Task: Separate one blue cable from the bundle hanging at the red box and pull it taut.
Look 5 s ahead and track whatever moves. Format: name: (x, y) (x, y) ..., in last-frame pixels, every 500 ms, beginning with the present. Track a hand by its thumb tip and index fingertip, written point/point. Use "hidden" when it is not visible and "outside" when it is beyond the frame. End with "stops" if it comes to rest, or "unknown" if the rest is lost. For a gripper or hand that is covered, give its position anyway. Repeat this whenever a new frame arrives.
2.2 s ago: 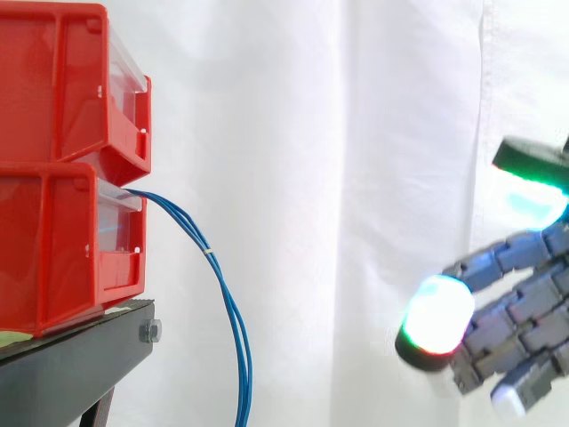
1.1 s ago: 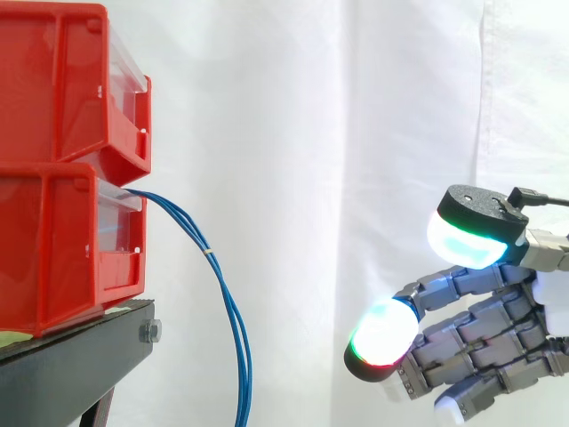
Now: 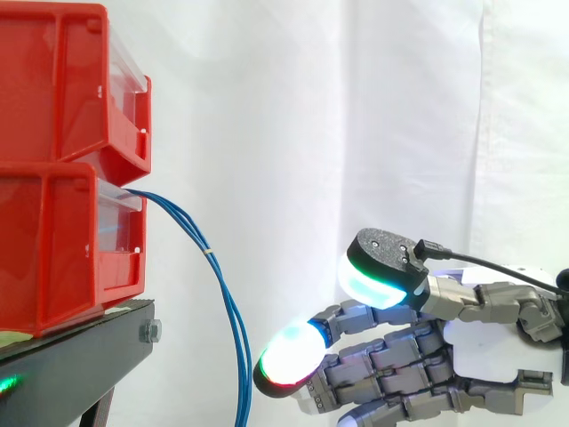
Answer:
five-fingered robot hand: (356, 281)/(284, 362) (342, 285)/(266, 365) (319, 300)/(239, 384) (306, 262)/(212, 351) (298, 255)/(196, 348) (290, 261)/(184, 356) (290, 249)/(178, 349) (289, 231)/(175, 331) (287, 215)/(173, 312) (283, 223)/(176, 320) (283, 243)/(181, 339)

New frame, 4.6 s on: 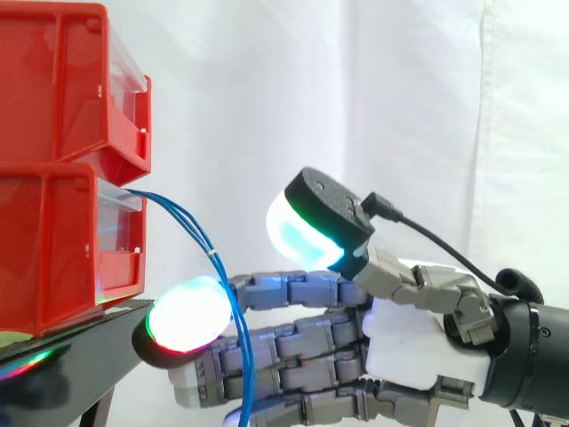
blue cable bundle: (225, 284) (224, 284) (227, 281) (237, 278) (257, 267) (281, 246) (291, 247) (301, 247) (316, 250) (327, 243) (345, 228)
five-fingered robot hand: (283, 226)/(177, 323) (284, 247)/(182, 342) (275, 236)/(185, 323) (272, 230)/(195, 313) (270, 216)/(209, 291) (268, 193)/(224, 256) (284, 207)/(244, 262) (300, 221)/(264, 268) (333, 245)/(287, 280) (344, 210)/(300, 273) (344, 199)/(312, 249)

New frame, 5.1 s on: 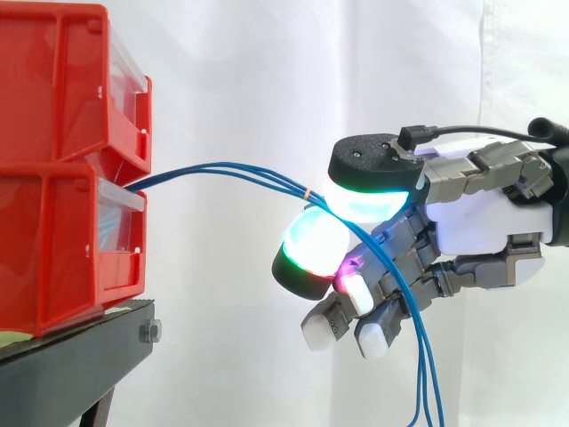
blue cable bundle: (349, 225) (370, 215) (377, 213) (373, 213) (370, 217) (368, 218) (372, 216) (373, 215) (376, 213) (377, 207) (375, 197)
five-fingered robot hand: (343, 199)/(314, 244) (357, 190)/(319, 223) (345, 159)/(326, 220) (349, 181)/(329, 227) (348, 189)/(330, 232) (348, 190)/(330, 233) (350, 188)/(330, 231) (357, 184)/(328, 231) (349, 181)/(332, 229) (341, 173)/(331, 221) (338, 161)/(325, 208)

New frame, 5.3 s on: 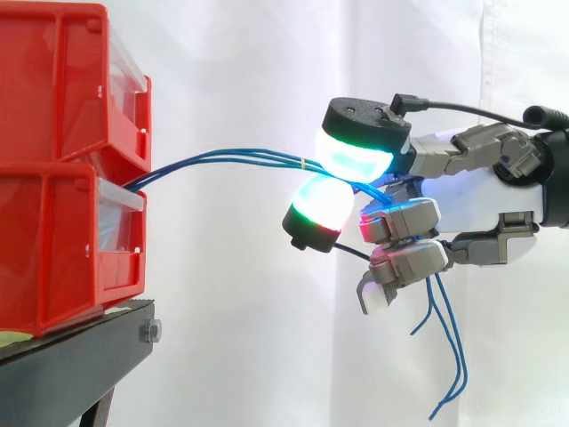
five-fingered robot hand: (336, 157)/(322, 203) (360, 191)/(317, 188) (357, 155)/(317, 191) (336, 149)/(316, 194) (337, 149)/(318, 191) (339, 146)/(320, 187) (346, 161)/(319, 185) (353, 165)/(317, 183) (341, 142)/(316, 186) (333, 144)/(318, 188) (335, 145)/(319, 188)

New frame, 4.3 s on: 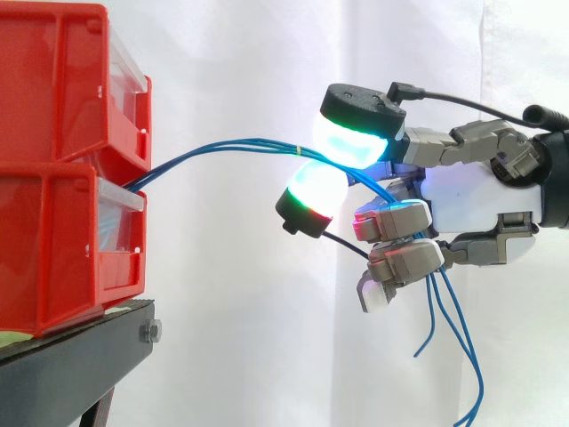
five-fingered robot hand: (332, 143)/(317, 189) (334, 145)/(319, 188) (337, 146)/(320, 188) (357, 171)/(320, 183) (361, 164)/(317, 183) (348, 147)/(316, 183) (339, 149)/(317, 184) (338, 143)/(315, 188) (339, 145)/(314, 194) (342, 168)/(315, 195) (331, 158)/(303, 203)

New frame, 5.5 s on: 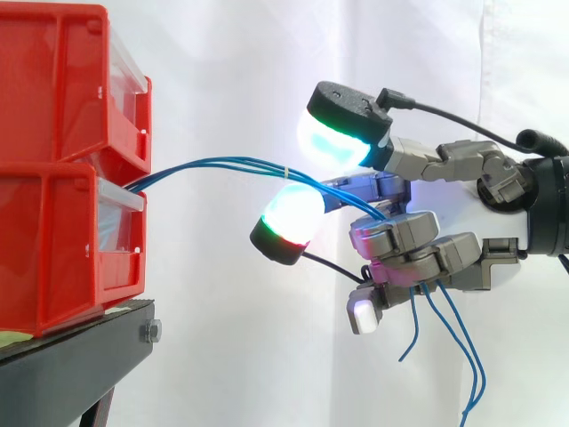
blue cable bundle: (365, 206) (363, 209) (356, 194) (361, 198) (365, 202) (367, 202) (365, 202) (362, 201) stops
five-fingered robot hand: (315, 142)/(293, 213) (308, 169)/(299, 217) (304, 158)/(294, 202) (310, 164)/(293, 208) (307, 165)/(293, 213) (310, 183)/(295, 212) (307, 159)/(295, 211) (306, 156)/(297, 209) (307, 162)/(299, 206) (313, 172)/(295, 203) (319, 181)/(291, 200)

